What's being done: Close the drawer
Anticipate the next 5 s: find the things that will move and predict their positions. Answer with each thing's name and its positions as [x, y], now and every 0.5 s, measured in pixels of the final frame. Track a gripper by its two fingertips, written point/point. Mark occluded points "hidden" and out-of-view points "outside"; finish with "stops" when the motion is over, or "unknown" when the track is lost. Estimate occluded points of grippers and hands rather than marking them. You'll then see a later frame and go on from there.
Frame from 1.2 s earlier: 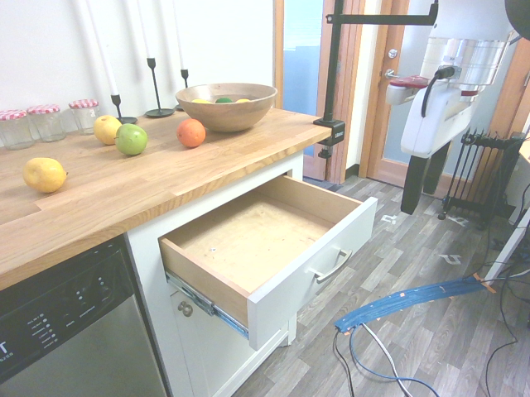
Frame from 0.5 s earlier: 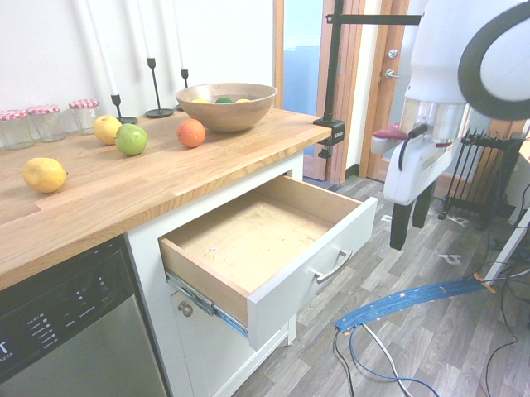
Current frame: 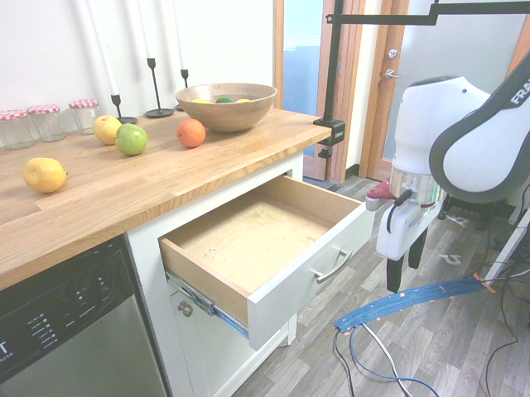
white wooden drawer with metal handle: [268, 252] [268, 252] [268, 252] [268, 252] [268, 252] [263, 248] [252, 241] [241, 234] [233, 229] [229, 226] [226, 224]
robot gripper: [393, 291]/[413, 267] [379, 313]/[400, 288] [377, 307]/[391, 291] [364, 300]/[374, 290] [351, 294]/[356, 290] [333, 281]/[336, 279] [313, 264]/[316, 262] [290, 247]/[293, 245] [272, 234]/[275, 232] [263, 230]/[266, 228] [260, 234]/[263, 232]

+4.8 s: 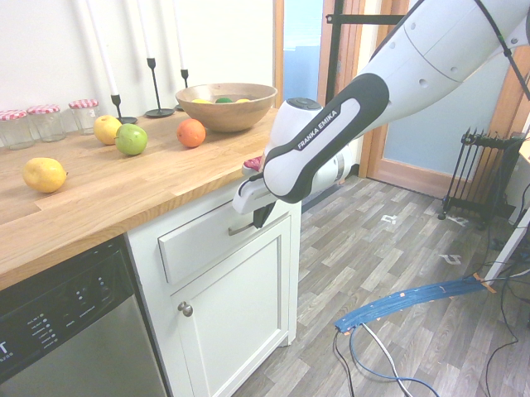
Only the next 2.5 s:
robot gripper: [257, 227]/[260, 226] [265, 244]/[268, 242] [309, 246]/[312, 245] [358, 224]/[362, 222] [355, 225]/[363, 221] [351, 224]/[364, 217]

